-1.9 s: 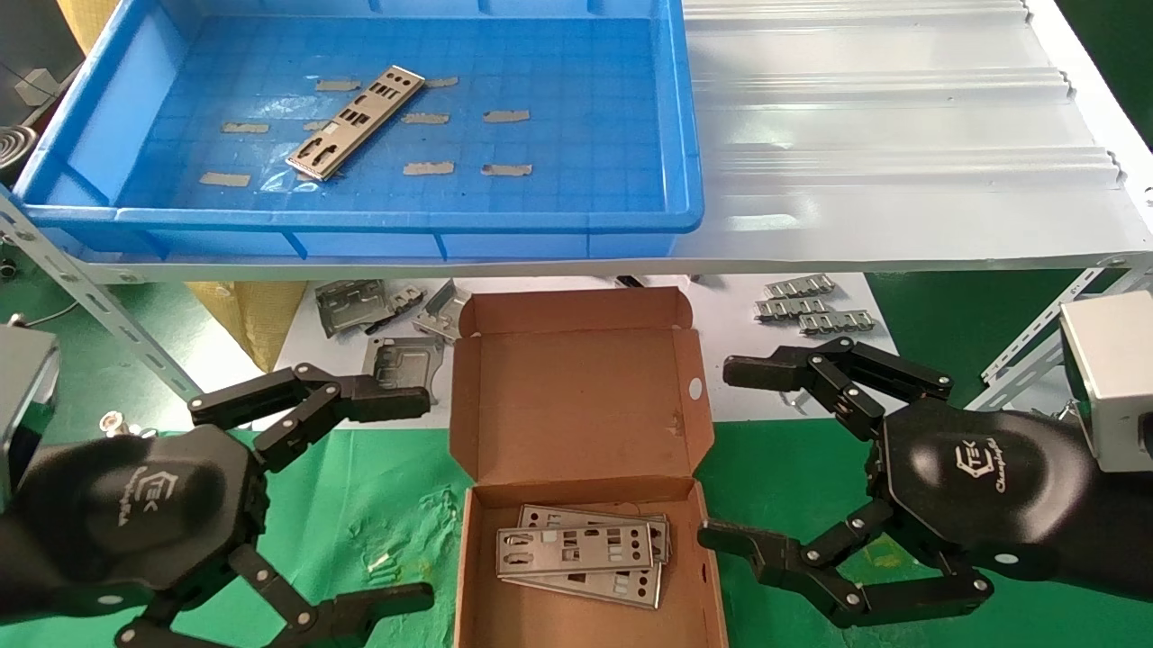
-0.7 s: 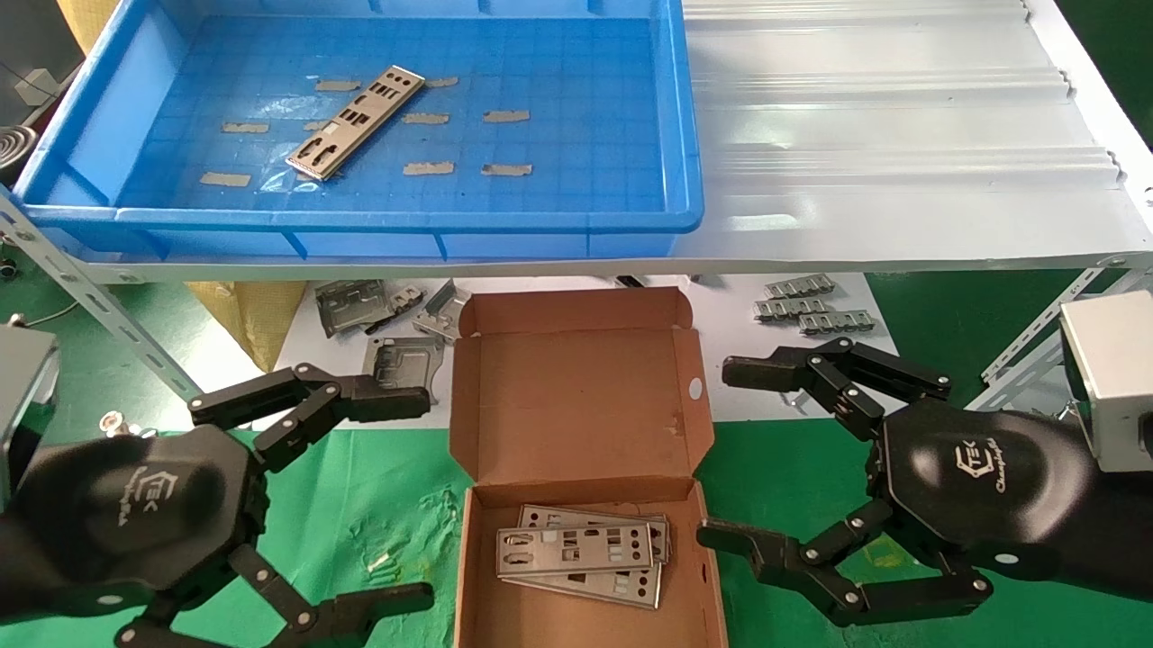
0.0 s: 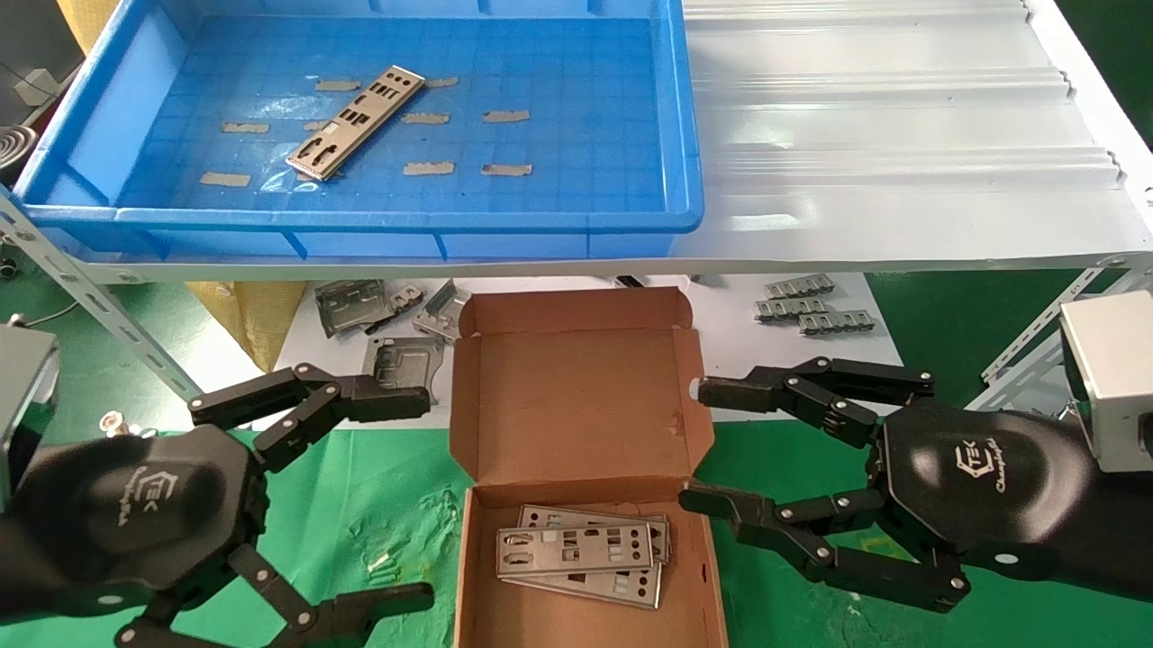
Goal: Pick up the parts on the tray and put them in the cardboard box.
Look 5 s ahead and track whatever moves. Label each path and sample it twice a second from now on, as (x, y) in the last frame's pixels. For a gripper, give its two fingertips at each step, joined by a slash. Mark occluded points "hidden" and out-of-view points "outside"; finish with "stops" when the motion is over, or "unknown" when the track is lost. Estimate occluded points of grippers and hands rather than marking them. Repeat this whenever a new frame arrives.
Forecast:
perforated metal I/O shield plate: (357, 122) (357, 122) (357, 122) (357, 122) (357, 122) (357, 122) (357, 122) (357, 122) (355, 106) (391, 74) (508, 214)
robot's left gripper: (418, 578)/(417, 422) (418, 578)/(417, 422) (419, 543)/(414, 393) (416, 223)/(377, 133) (415, 120)/(364, 68) (417, 127)/(365, 81) (415, 122)/(364, 81) (403, 115)/(369, 89) (392, 89)/(371, 73) (426, 41)/(406, 23) (544, 215)/(536, 185)
robot's right gripper: (693, 502)/(705, 384) (682, 462)/(688, 413) (682, 442)/(683, 431) (682, 440)/(683, 432) (682, 440)/(683, 432) (682, 443)/(683, 430) (683, 464)/(688, 411) (693, 501)/(704, 385) (706, 526)/(720, 370) stops

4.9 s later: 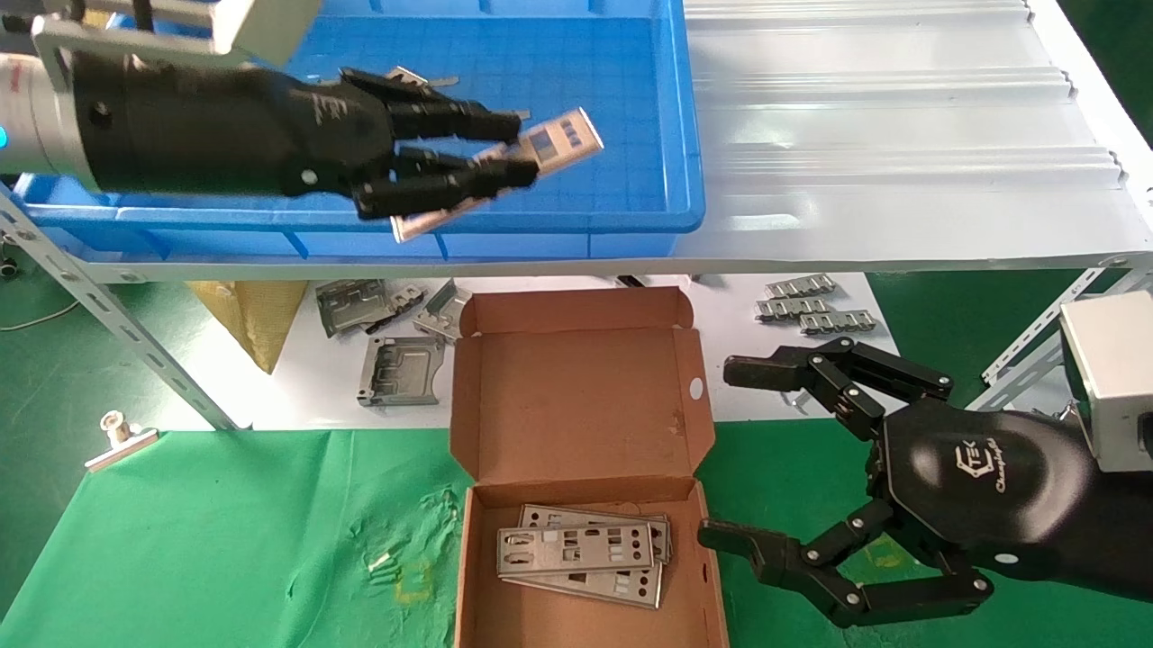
perforated metal I/O shield plate: (497, 175) (549, 372) (590, 530) (586, 532) (580, 524) stops
robot's left gripper: (528, 160)/(517, 132) (589, 445)/(589, 412) (608, 540)/(608, 510) (606, 550)/(608, 521) (620, 566)/(621, 520) (659, 583)/(652, 489) (655, 585)/(644, 466) (607, 564)/(596, 443) (544, 548)/(535, 423) (483, 549)/(477, 414) (427, 572)/(426, 419)

